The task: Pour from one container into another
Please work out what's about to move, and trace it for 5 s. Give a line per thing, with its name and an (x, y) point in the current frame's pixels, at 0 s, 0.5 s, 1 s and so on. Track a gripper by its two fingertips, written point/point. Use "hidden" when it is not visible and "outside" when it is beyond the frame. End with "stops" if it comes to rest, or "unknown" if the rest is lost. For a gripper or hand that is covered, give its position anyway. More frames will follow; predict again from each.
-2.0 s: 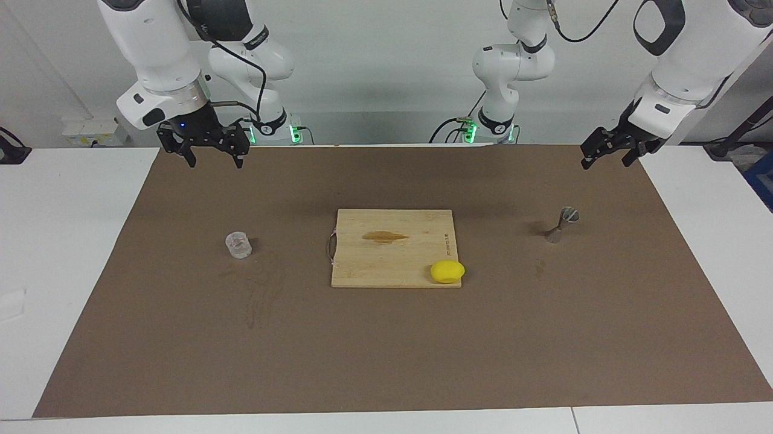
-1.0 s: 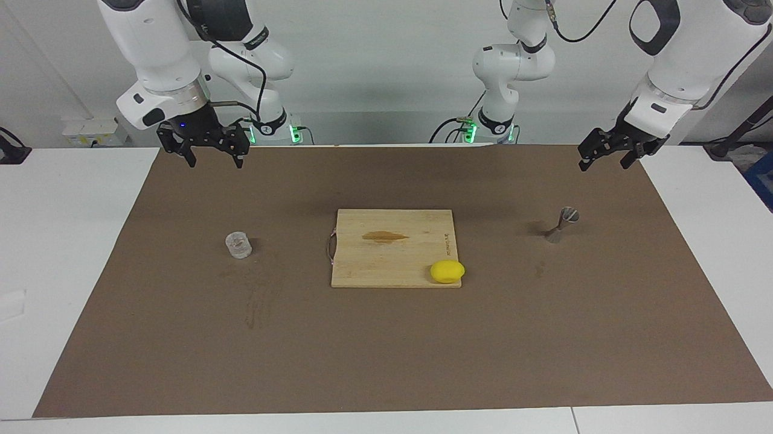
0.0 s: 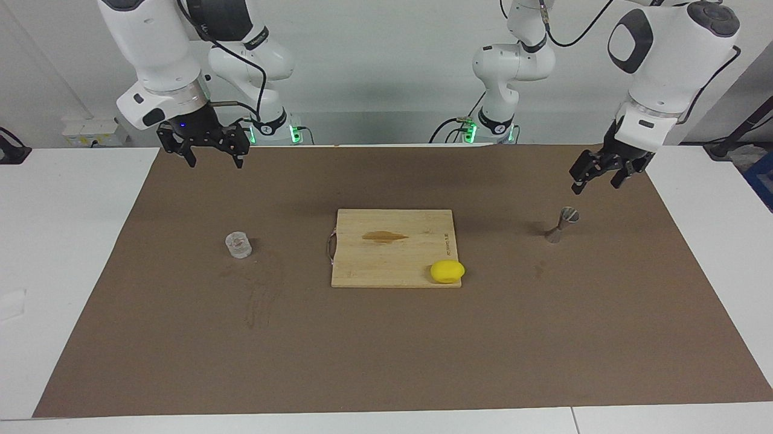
robot's left gripper: (578, 190)/(614, 185) (575, 208)/(609, 203) (555, 215)/(590, 210) (535, 211)/(569, 209) (520, 205)/(556, 204) (524, 196)/(559, 205) (536, 186)/(562, 207) (557, 188)/(572, 218) (572, 200)/(582, 235) (564, 204)/(575, 236) (567, 202)/(580, 232)

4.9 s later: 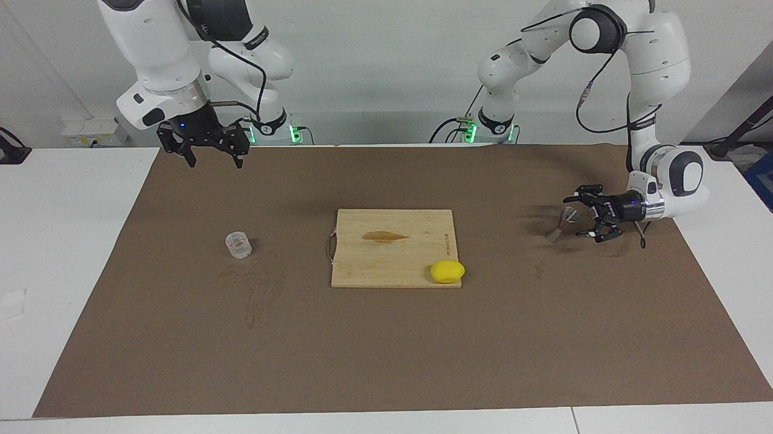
metal jigger: (562, 224) (562, 224) (562, 226) (560, 227) (541, 228) (499, 225) (471, 219) (452, 220) (396, 226) (371, 229) (368, 232)
robot's left gripper: (566, 202)/(578, 232) (563, 203)/(576, 232) (562, 211)/(569, 228) (562, 212)/(569, 228) (544, 214)/(549, 230) (497, 208)/(498, 225) (471, 202)/(472, 219) (435, 210)/(437, 228) (384, 214)/(387, 232) (362, 216)/(365, 232) (363, 219)/(366, 235)
robot's right gripper: (195, 163)/(238, 164) (195, 163)/(238, 164) (195, 163)/(238, 164) (195, 163)/(238, 164) (195, 163)/(238, 164) (195, 163)/(238, 164) (195, 163)/(238, 164) (190, 163)/(233, 165) (184, 164)/(227, 166) (191, 164)/(227, 176) (204, 180)/(221, 204)

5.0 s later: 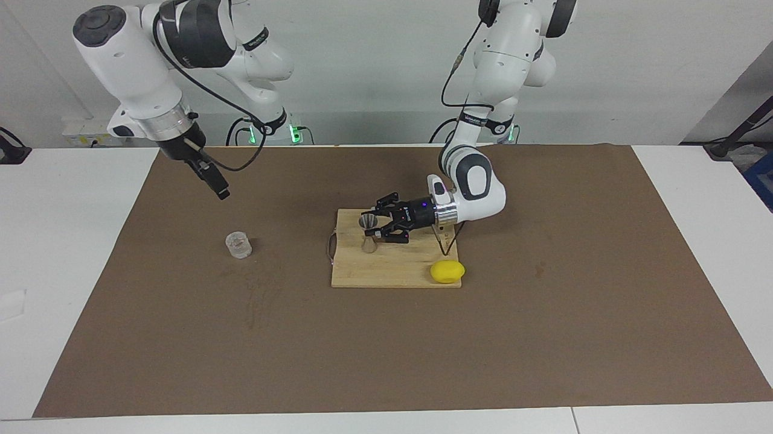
small clear glass: (238, 245) (238, 245) (238, 245) (238, 245) (240, 244) (252, 238) (274, 230) (312, 224) (333, 222) (344, 222) (346, 224)
robot's left gripper: (363, 219)/(367, 236) (378, 216)/(388, 246) (426, 210)/(436, 239) (476, 201)/(483, 230) (536, 180)/(542, 208) (591, 167)/(596, 196) (645, 157)/(655, 187) (661, 114)/(676, 147) (616, 67)/(636, 100) (551, 48)/(573, 82) (499, 57)/(529, 85)
robot's right gripper: (205, 183)/(219, 207) (210, 213)/(211, 241) (218, 228)/(217, 256) (224, 233)/(225, 258) (242, 235)/(242, 257) (257, 232)/(258, 247) (289, 224)/(289, 240) (331, 219)/(329, 236) (344, 217)/(344, 233) (349, 217)/(351, 231) (349, 220)/(353, 233)

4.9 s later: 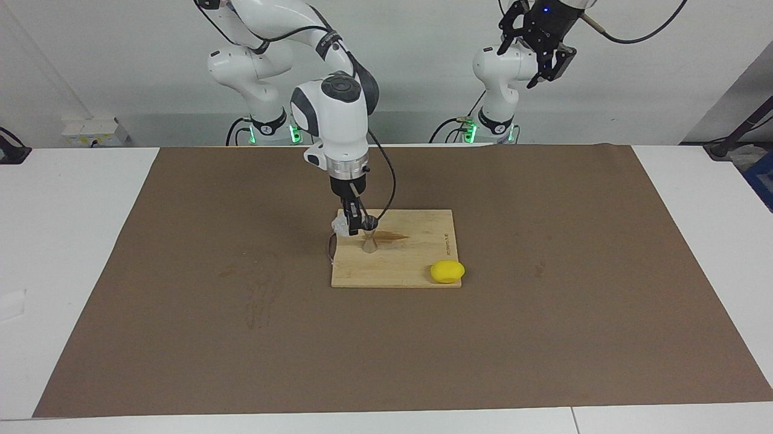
small clear glass: (345, 224) (350, 224) (349, 224) (345, 225) (313, 232) (282, 239) (260, 244) (247, 246) stops
robot's left gripper: (504, 54)/(532, 84) (507, 78)/(544, 95) (525, 98)/(562, 99) (558, 134)/(593, 134) (597, 147)/(633, 145) (596, 148)/(633, 147) (613, 144)/(646, 135) (624, 149)/(662, 141) (609, 173)/(648, 168) (597, 168)/(637, 163) (596, 171)/(635, 167)
robot's right gripper: (349, 219)/(353, 233) (353, 222)/(359, 234) (349, 223)/(356, 235) (351, 220)/(355, 234) (336, 226)/(337, 241) (285, 236)/(283, 252) (262, 242)/(261, 258) (251, 237)/(248, 259) (230, 231)/(225, 259) (220, 226)/(231, 249) (217, 235)/(248, 242)

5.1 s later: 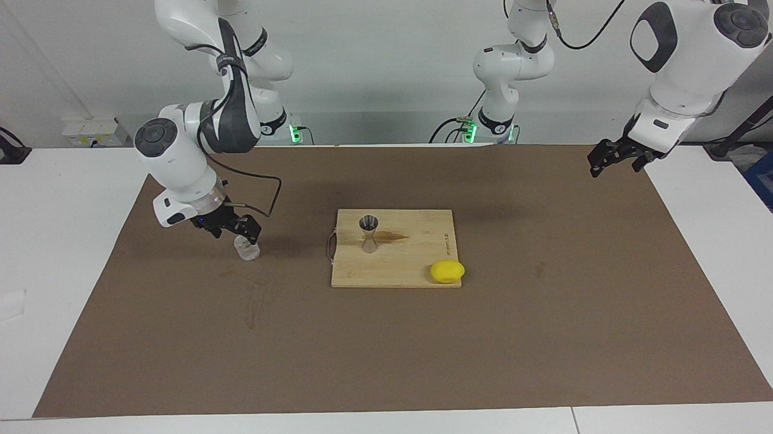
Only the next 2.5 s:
robot's right gripper: (220, 235)/(253, 241) (209, 200)/(250, 204) (192, 165)/(237, 170) (199, 165)/(241, 170) stops

